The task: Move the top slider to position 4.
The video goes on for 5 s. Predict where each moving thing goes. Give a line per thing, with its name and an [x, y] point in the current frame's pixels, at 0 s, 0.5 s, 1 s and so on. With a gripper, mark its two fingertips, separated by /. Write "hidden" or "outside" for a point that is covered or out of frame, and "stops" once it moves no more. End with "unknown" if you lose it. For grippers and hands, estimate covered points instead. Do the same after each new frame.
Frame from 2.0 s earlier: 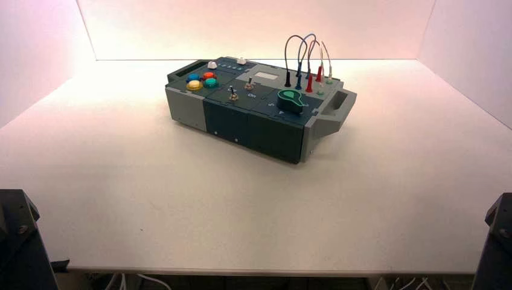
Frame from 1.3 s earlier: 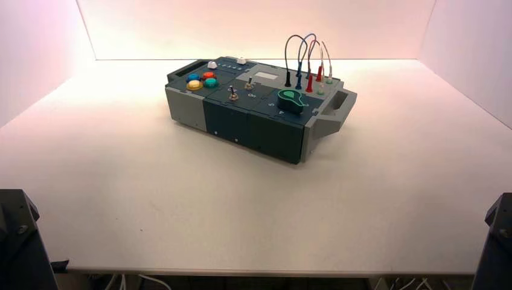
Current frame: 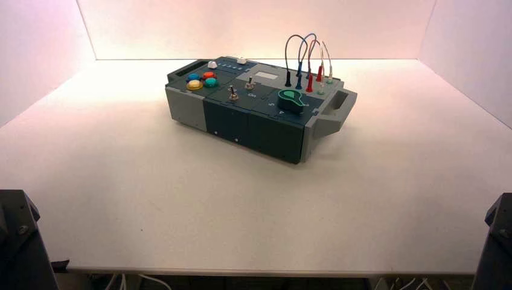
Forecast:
robot's left gripper: outside [223, 7]/[223, 7] [243, 27]/[243, 27] [252, 30]/[252, 30] [254, 40]/[254, 40] [255, 47]/[255, 47] [258, 51]/[258, 51] [257, 51]/[257, 51] [256, 50]/[256, 50] stops
robot's right gripper: outside [372, 7]/[372, 7] [368, 13]/[369, 13] [367, 15]/[368, 15] stops

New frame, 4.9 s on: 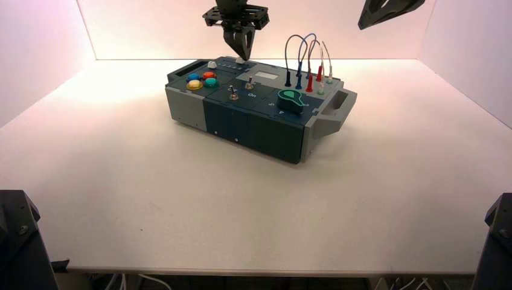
robot's left gripper: [253, 50]/[253, 50] [253, 48]/[253, 48] [252, 48]/[252, 48] [251, 46]/[251, 46] [253, 38]/[253, 38] [246, 39]/[246, 39] [240, 42]/[240, 42] [240, 46]/[240, 46] [241, 51]/[241, 51] [242, 42]/[242, 42] [238, 31]/[238, 31]

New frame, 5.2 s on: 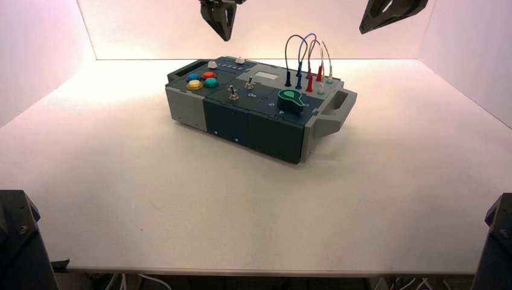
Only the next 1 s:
robot's left gripper: [232, 29]/[232, 29] [217, 13]/[217, 13] [215, 18]/[215, 18]

